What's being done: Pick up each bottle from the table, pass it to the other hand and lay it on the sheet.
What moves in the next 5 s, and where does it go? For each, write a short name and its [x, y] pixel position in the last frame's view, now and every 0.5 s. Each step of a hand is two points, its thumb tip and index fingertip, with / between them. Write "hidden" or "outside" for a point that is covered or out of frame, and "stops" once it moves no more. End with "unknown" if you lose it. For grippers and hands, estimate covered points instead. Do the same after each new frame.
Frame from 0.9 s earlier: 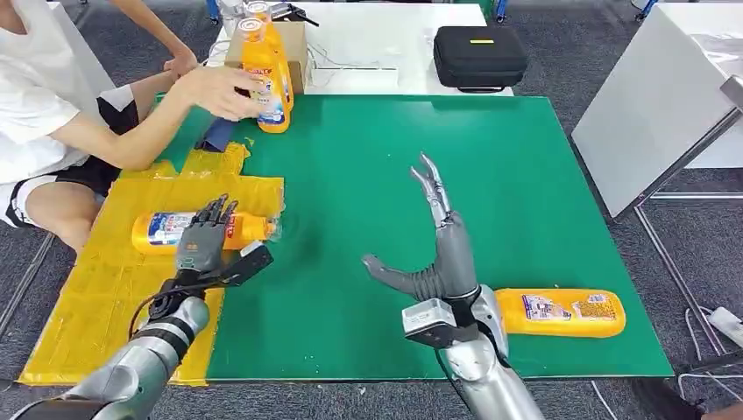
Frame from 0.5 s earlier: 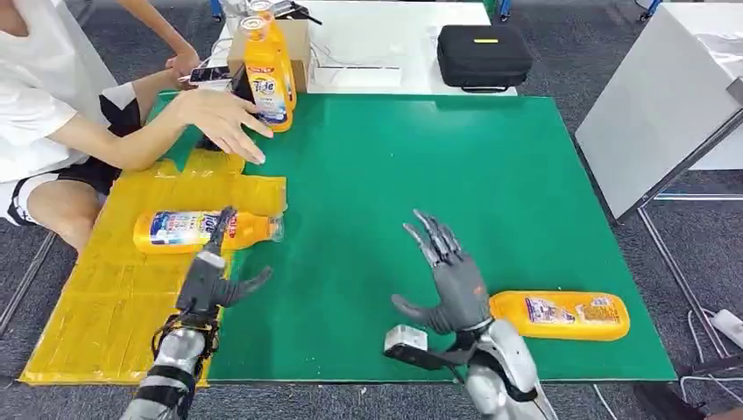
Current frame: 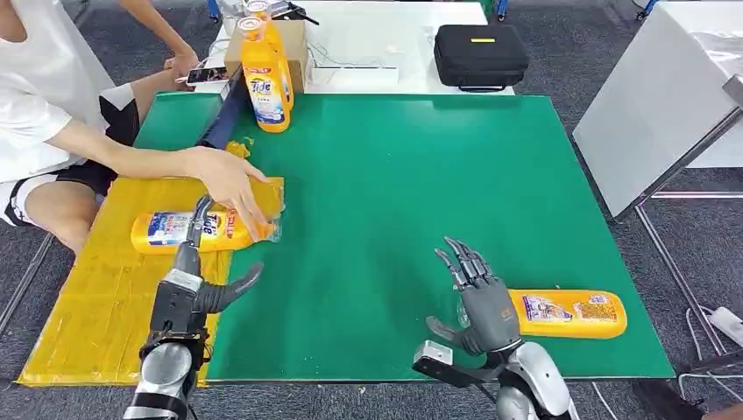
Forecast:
orange detergent bottle: [203, 231] [216, 231] [251, 151] [259, 118] [263, 104] stops
orange detergent bottle: [547, 313] [547, 313] [547, 313] [558, 309] [563, 305] [563, 302] [563, 298] [541, 288] [513, 254] [471, 220] [399, 227]
left robot hand: [260, 266]/[209, 197] [269, 270]/[219, 198] [280, 270]/[231, 196] [284, 270]/[238, 194] [288, 271]/[242, 194] [289, 271]/[243, 194] [288, 270]/[243, 194] [290, 272]/[246, 194] [308, 273]/[270, 192] [343, 276]/[315, 190] [364, 281]/[344, 190]
right robot hand: [428, 319]/[437, 251] [446, 329]/[450, 260] [486, 333]/[492, 262] [511, 332]/[525, 266] [538, 331]/[547, 271] [549, 329]/[557, 272] [556, 325]/[564, 272] [544, 317]/[548, 266] [512, 283]/[529, 240] [455, 250]/[498, 217] [385, 258]/[425, 223]
human hand on the left: [268, 180]/[268, 225] [274, 153]/[287, 184] [236, 85]/[245, 75] [240, 66]/[253, 55] [211, 39]/[230, 26] [193, 56]/[210, 54] [193, 76]/[207, 81] stops
human hand on the right: [166, 66]/[186, 81] [166, 66]/[186, 82] outside outside [166, 66]/[185, 81] [173, 70]/[189, 83] [180, 73]/[194, 83] stops

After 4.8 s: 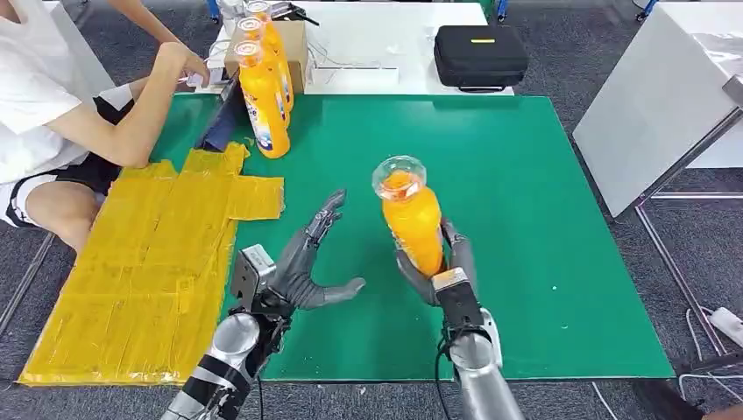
orange detergent bottle: [414, 223] [376, 232] [344, 240] [342, 239] [342, 240] [342, 240] [282, 198] [176, 229] [176, 234] [178, 234] [186, 226]
left robot hand: [363, 282]/[344, 191] [365, 279]/[344, 188] [365, 275]/[346, 186] [364, 272]/[350, 193] [364, 270]/[339, 201] [363, 267]/[329, 209] [290, 227]/[279, 168] [209, 241]/[206, 190] [203, 249]/[208, 198] [211, 256]/[213, 202] [239, 262]/[219, 201]
right robot hand: [398, 254]/[441, 220] [364, 265]/[401, 228] [336, 274]/[369, 234] [334, 275]/[368, 233] [333, 283]/[367, 223] [332, 290]/[367, 212] [356, 277]/[404, 198] [402, 254]/[471, 176] [403, 256]/[472, 176] [408, 264]/[475, 183] [418, 279]/[481, 201]
human hand on the left: [194, 75]/[207, 82] [200, 76]/[213, 84] [202, 76]/[215, 85] [192, 76]/[204, 84] [190, 76]/[200, 83] [187, 77]/[196, 82] [187, 77]/[199, 82] [187, 78]/[200, 85] [196, 76]/[210, 82] [195, 71]/[209, 76] [180, 60]/[193, 66]

